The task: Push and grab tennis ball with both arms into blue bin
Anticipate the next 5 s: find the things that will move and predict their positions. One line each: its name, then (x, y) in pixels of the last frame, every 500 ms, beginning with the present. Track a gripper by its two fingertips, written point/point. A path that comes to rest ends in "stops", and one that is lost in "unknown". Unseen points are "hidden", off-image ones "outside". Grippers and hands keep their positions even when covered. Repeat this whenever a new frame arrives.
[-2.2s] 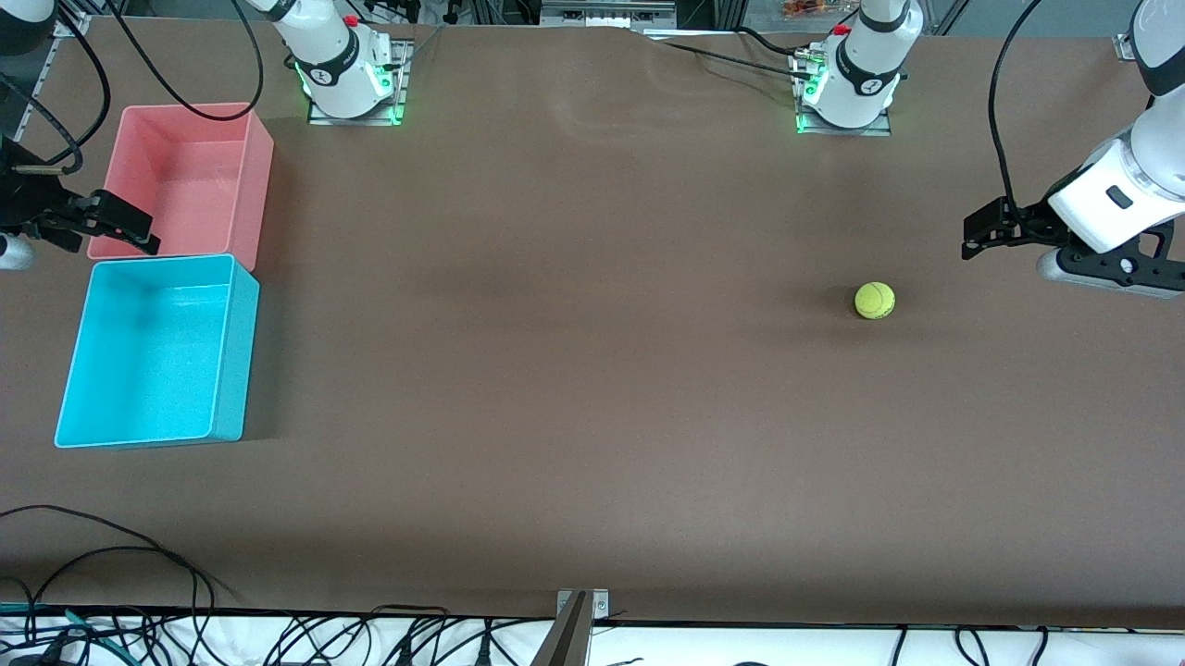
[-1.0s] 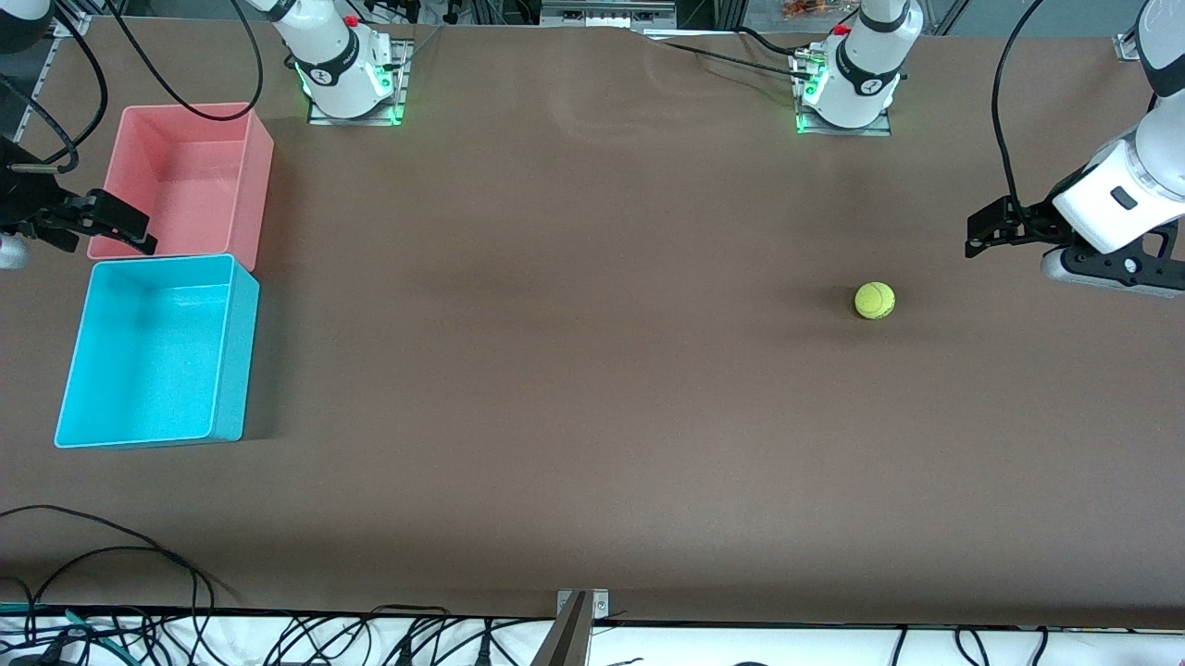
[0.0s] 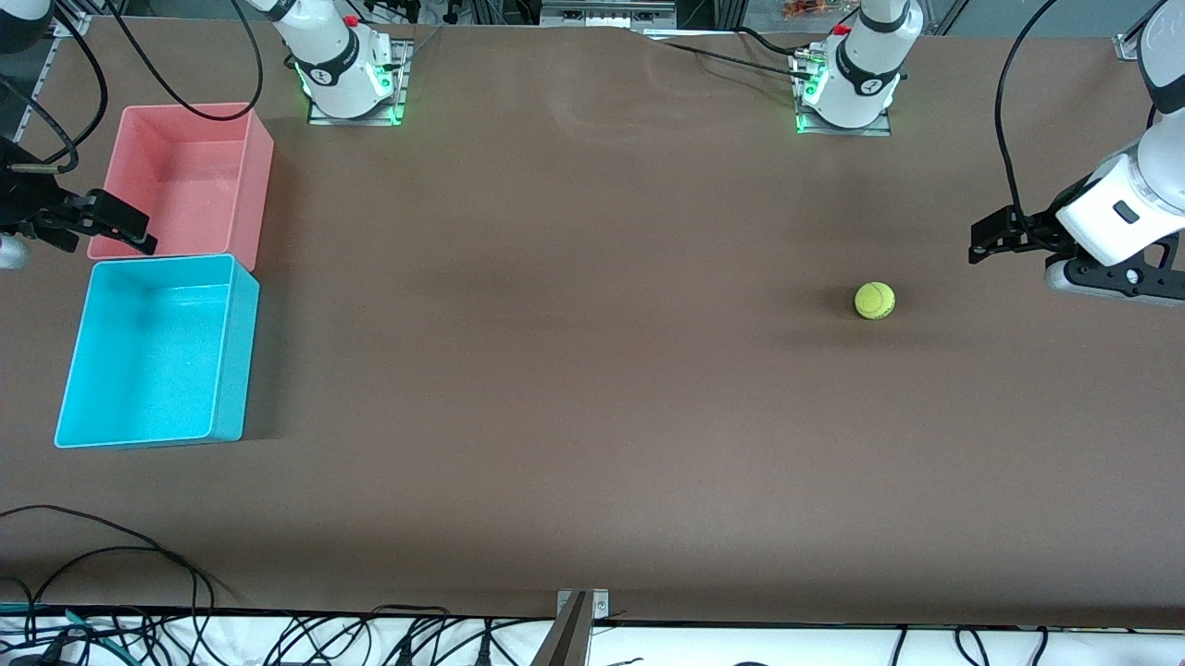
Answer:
robot's left gripper: (974, 255)/(1044, 266) (966, 255)/(1036, 267) (981, 263)/(1018, 270) (975, 260)/(1034, 270) (972, 258)/(1042, 270) (981, 259)/(1021, 266) (1035, 254)/(1036, 254) (1007, 285)/(1007, 284) (966, 302)/(966, 302) (935, 302)/(935, 301) (923, 312)/(923, 311)

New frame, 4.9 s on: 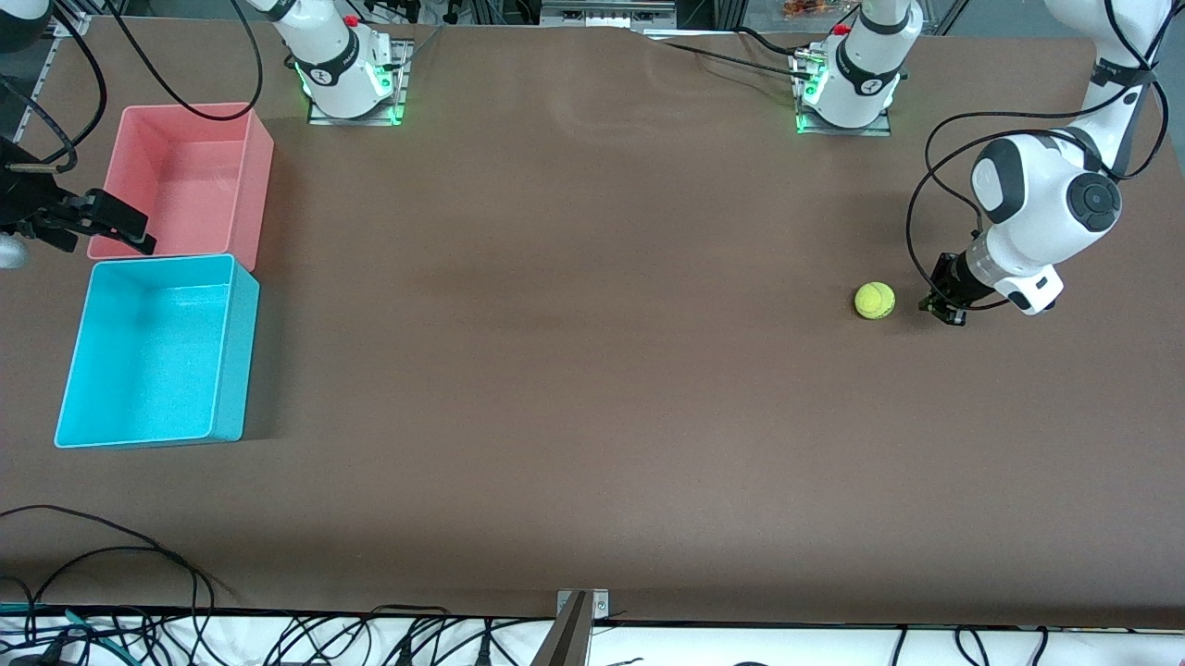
yellow tennis ball: (874, 300) (874, 300) (864, 300) (842, 300) (768, 298) (672, 296) (575, 294) (497, 302) (433, 313) (392, 321) (368, 330)
robot's left gripper: (922, 308)/(922, 308) (912, 308)/(912, 308) (908, 302)/(908, 302) (876, 303)/(876, 303) (794, 306)/(794, 306) (704, 310)/(704, 309) (740, 307)/(740, 307) (822, 308)/(822, 308) (909, 316)/(910, 315) (959, 332)/(976, 314) (970, 323)/(1025, 309)

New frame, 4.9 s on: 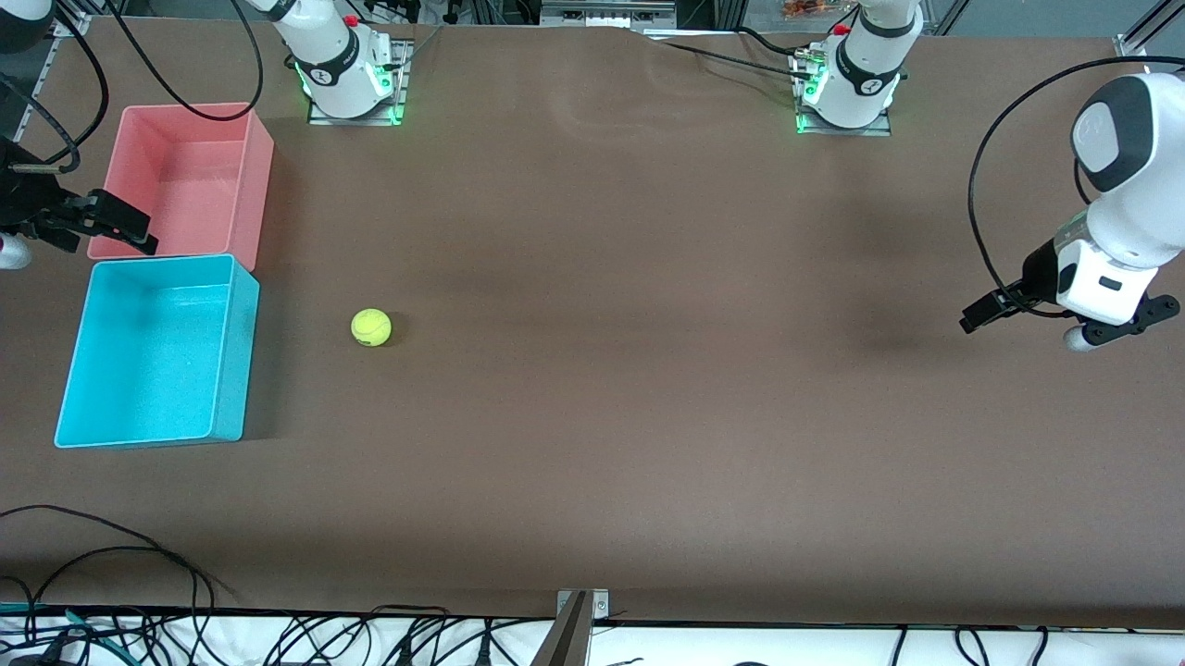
yellow tennis ball: (370, 327) (362, 335) (370, 333) (371, 334) (372, 336) (372, 337) (372, 337) (362, 340) (319, 343) (225, 328) (183, 310)
robot's left gripper: (965, 326)/(1014, 306) (1009, 315)/(1074, 322) (982, 300)/(1051, 322) (946, 277)/(1020, 304) (951, 267)/(1023, 296) (951, 258)/(1023, 288) (945, 259)/(1017, 289) (936, 258)/(1007, 289) stops
robot's right gripper: (78, 246)/(150, 248) (135, 263)/(204, 261) (211, 303)/(275, 296) (299, 353)/(357, 343) (339, 356)/(390, 344) (341, 346)/(389, 332) (349, 342)/(391, 328) (349, 347)/(382, 335) (300, 347)/(337, 333) (196, 333)/(232, 315) (168, 315)/(199, 296)

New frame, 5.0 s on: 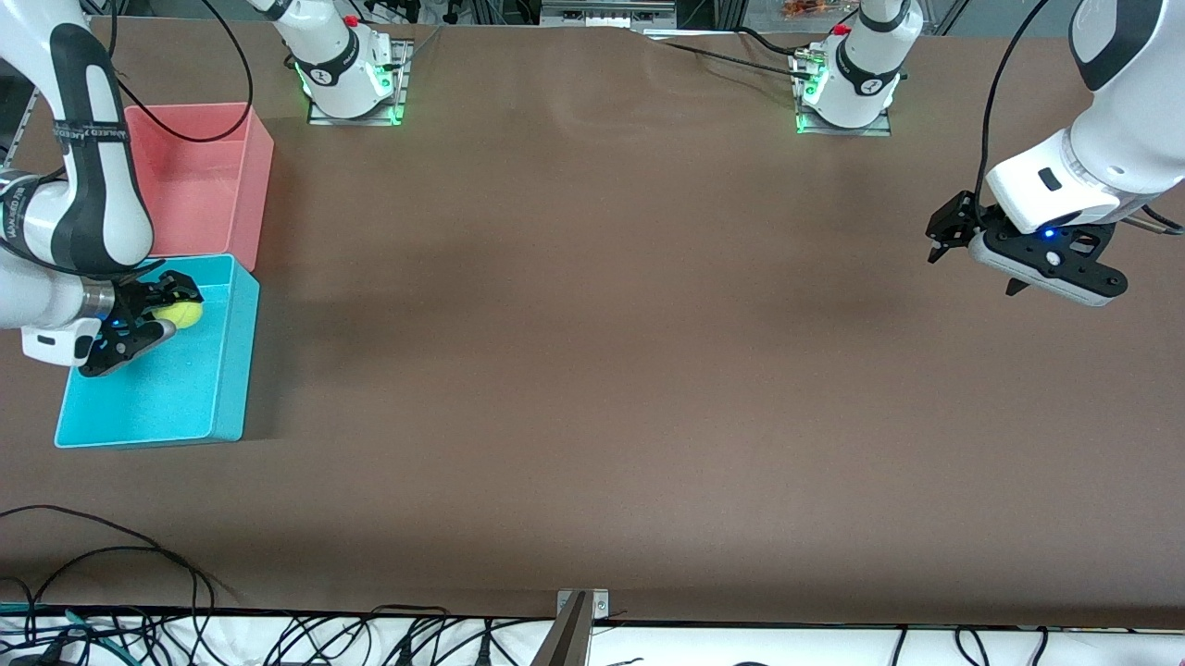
yellow tennis ball: (181, 311) (201, 297) (210, 296) stops
robot's right gripper: (165, 316)/(197, 297) (186, 304)/(216, 286) (172, 307)/(215, 282) (135, 316)/(186, 290) (134, 332)/(195, 316) (95, 311)/(167, 311) (80, 296)/(153, 298) (70, 257)/(142, 258) (93, 240)/(162, 240) (71, 229)/(143, 230) (61, 218)/(134, 220)

